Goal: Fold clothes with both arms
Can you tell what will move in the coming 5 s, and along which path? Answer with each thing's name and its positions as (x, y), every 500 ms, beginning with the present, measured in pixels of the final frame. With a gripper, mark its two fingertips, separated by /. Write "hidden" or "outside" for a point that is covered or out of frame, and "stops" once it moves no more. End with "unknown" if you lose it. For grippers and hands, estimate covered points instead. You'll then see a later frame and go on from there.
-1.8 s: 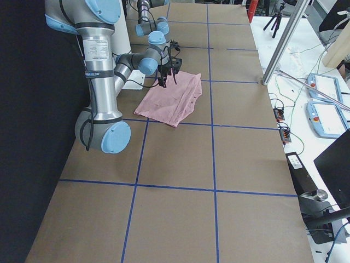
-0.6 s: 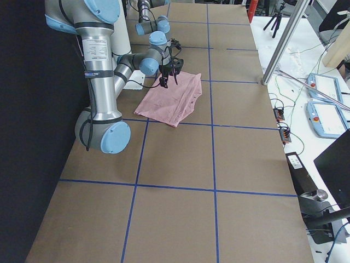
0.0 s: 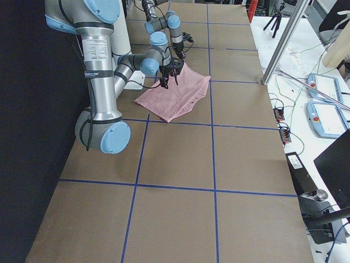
pink shirt: (176, 92) (188, 86) (199, 81) (202, 80) stops
robot's left gripper: (183, 63)/(183, 63) (203, 63)/(203, 63) (224, 59)/(224, 59) (233, 63)/(234, 63) (234, 58)/(237, 62) (218, 53)/(223, 57) (186, 53)/(192, 58) (166, 60)/(173, 66) (165, 62)/(172, 67) (167, 62)/(174, 67) (168, 63)/(174, 68)
robot's right gripper: (172, 77)/(167, 88) (173, 76)/(168, 88) (174, 74)/(169, 86) (174, 73)/(170, 85) (177, 71)/(173, 83) (180, 70)/(176, 82) stops

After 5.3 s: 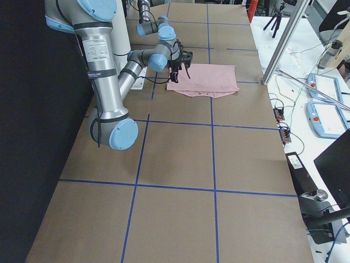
robot's right gripper: (180, 70)/(177, 82) (180, 71)/(177, 83) (180, 71)/(177, 83) (180, 72)/(174, 82) (179, 78)/(172, 86) (178, 81)/(171, 88) (177, 83)/(171, 90) (177, 83)/(170, 90) (174, 87)/(173, 88) (174, 86)/(173, 87) (174, 83)/(173, 84)

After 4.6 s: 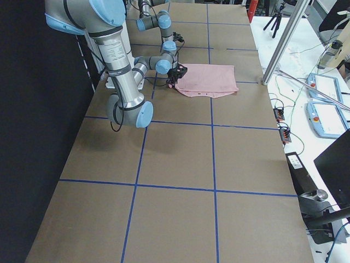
pink shirt: (203, 80) (201, 80) (196, 80) (190, 79) (192, 79) (194, 80) (202, 82) (205, 82) (207, 81) stops
robot's left gripper: (173, 63)/(173, 63) (171, 62)/(171, 62) (158, 58)/(158, 58) (160, 53)/(160, 53) (177, 57)/(177, 57) (183, 62)/(184, 62) (199, 60)/(199, 60) (214, 58)/(219, 59) (215, 53)/(221, 55) (223, 24)/(226, 27) outside/(224, 1)
robot's right gripper: (174, 86)/(174, 86) (173, 82)/(172, 83) (167, 79)/(166, 79) (164, 73)/(164, 74) (175, 76)/(174, 77) (183, 78)/(183, 78) (208, 79)/(207, 80) (229, 73)/(226, 78) (240, 71)/(234, 81) (247, 90)/(245, 102) (227, 133)/(233, 149)

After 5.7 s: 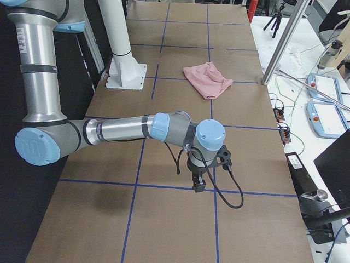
robot's left gripper: outside outside outside/(199, 1) stops
robot's right gripper: (190, 166)/(195, 187) (187, 174)/(190, 195) (187, 177)/(188, 197) (195, 173)/(194, 193) (198, 167)/(196, 186) stops

